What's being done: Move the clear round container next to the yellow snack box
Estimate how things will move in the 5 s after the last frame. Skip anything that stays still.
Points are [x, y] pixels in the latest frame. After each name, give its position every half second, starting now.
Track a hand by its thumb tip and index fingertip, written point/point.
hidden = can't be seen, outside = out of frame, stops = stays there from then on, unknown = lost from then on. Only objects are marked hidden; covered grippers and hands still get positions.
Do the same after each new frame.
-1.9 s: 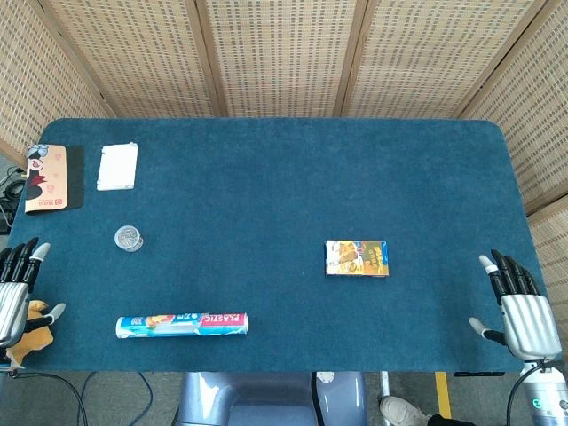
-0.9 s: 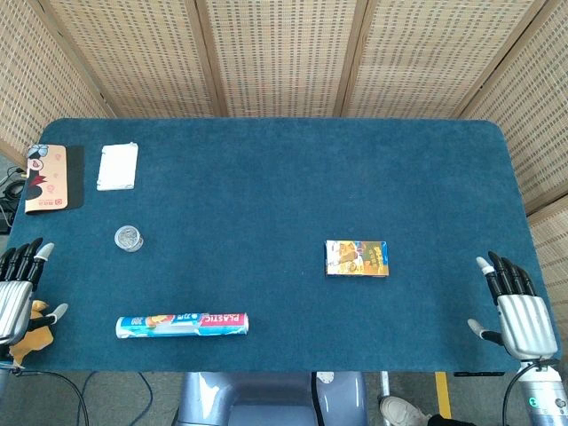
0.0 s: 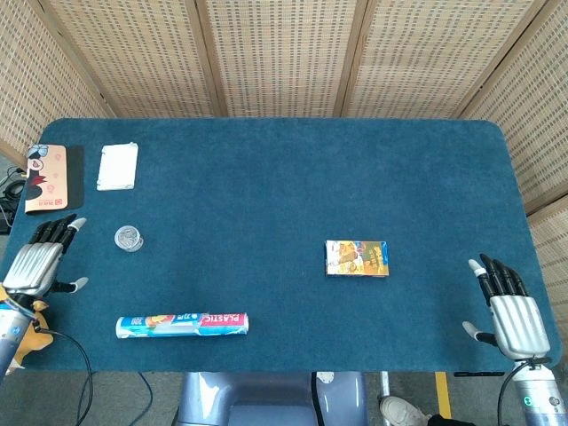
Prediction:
clear round container: [129, 239] [129, 239] [129, 239] [129, 239] [129, 240] [130, 240] [150, 233] [210, 231] [252, 243] [261, 247] [262, 248]
left robot hand: [87, 279]/[85, 219] [106, 254]/[113, 206] [110, 256]/[116, 213] [117, 256]/[122, 219] [123, 253]/[128, 223] [126, 251]/[131, 223] [145, 244]/[152, 217] [205, 242]/[216, 215] [245, 252]/[258, 226] [255, 256]/[274, 220] [199, 245]/[210, 197]
right robot hand: [463, 323]/[470, 261] [462, 321]/[469, 259] [461, 322]/[466, 260] [461, 322]/[465, 260] [460, 322]/[465, 261] [459, 322]/[465, 261] [461, 322]/[467, 260] [466, 318]/[476, 257] [472, 317]/[485, 256] [475, 317]/[489, 256] [472, 317]/[485, 256]

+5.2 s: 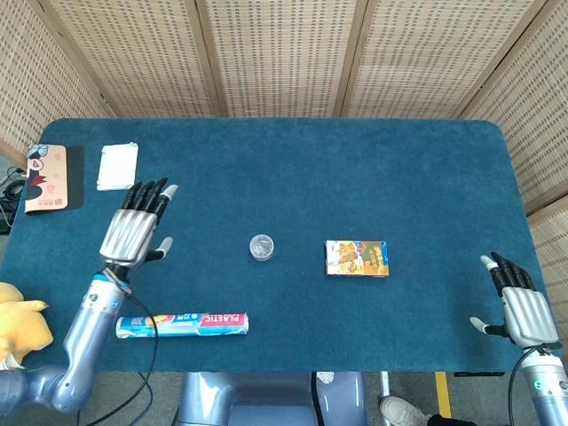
left robot hand: [170, 239]/[177, 186] [105, 275]/[101, 221] [90, 281]/[84, 227] [90, 279]/[85, 226] [92, 278]/[87, 225] [93, 277]/[89, 224] [94, 276]/[90, 224] [96, 277]/[93, 226] [99, 278]/[98, 227] [101, 279]/[100, 228] [105, 283]/[104, 230]
right robot hand: [470, 318]/[482, 256] [459, 306]/[468, 246] [397, 280]/[394, 226] [311, 271]/[294, 225] [274, 266]/[258, 228] [267, 263]/[250, 229] [264, 262]/[248, 230] [264, 261]/[247, 230] [264, 261]/[247, 225] [264, 261]/[252, 233] [264, 253]/[250, 224]

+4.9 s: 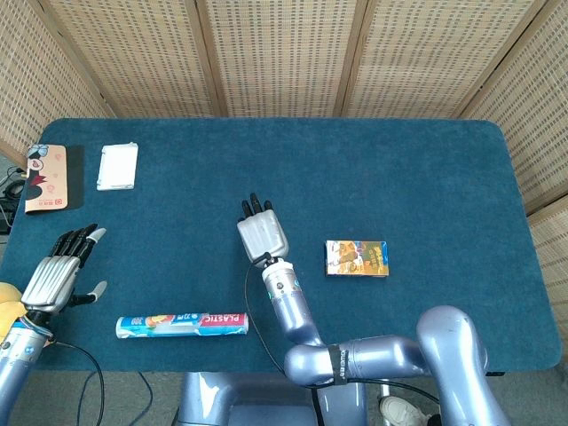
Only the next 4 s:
clear round container: hidden hidden [327, 268] [340, 282] [348, 292] [353, 295] stops
left robot hand: [106, 282]/[105, 229] [103, 286]/[102, 232] [100, 284]/[98, 230] [96, 282]/[93, 228] [94, 282]/[89, 227] [92, 282]/[88, 227] [88, 281]/[83, 226] [84, 278]/[76, 225] [85, 285]/[76, 233]
right robot hand: [257, 251]/[242, 223] [295, 263]/[282, 232] [329, 277]/[317, 245] [342, 292]/[331, 259] [350, 303]/[341, 268] [355, 308]/[345, 266] [360, 302]/[348, 251] [378, 289]/[371, 236] [411, 288]/[412, 233]

